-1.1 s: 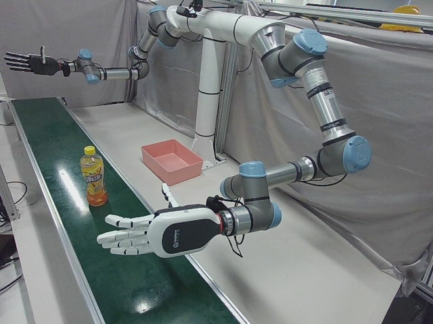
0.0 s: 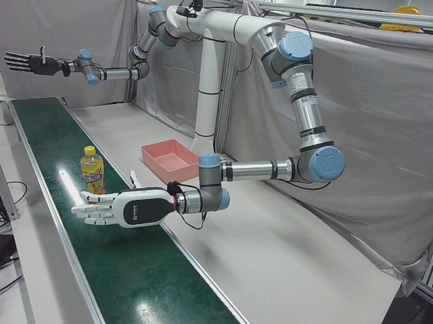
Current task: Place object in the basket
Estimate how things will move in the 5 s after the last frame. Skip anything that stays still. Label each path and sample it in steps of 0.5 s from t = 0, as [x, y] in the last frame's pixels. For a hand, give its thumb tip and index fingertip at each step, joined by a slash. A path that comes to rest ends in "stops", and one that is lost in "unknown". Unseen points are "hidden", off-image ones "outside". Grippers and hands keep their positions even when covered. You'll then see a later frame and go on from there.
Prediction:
yellow-capped iced tea bottle: [94, 177] [94, 177] [93, 176] [92, 176] [97, 177] [99, 167] [114, 147] [128, 134] [141, 140] [153, 146] [162, 151]
right robot hand: [132, 172]/[80, 194] [122, 166]/[73, 189] [113, 160]/[65, 181] [107, 153]/[57, 170] [106, 160]/[76, 168] [101, 151]/[74, 157] [116, 133]/[92, 138] [130, 120]/[108, 125] [142, 120]/[119, 127] [155, 120]/[130, 129] [164, 120]/[139, 131]

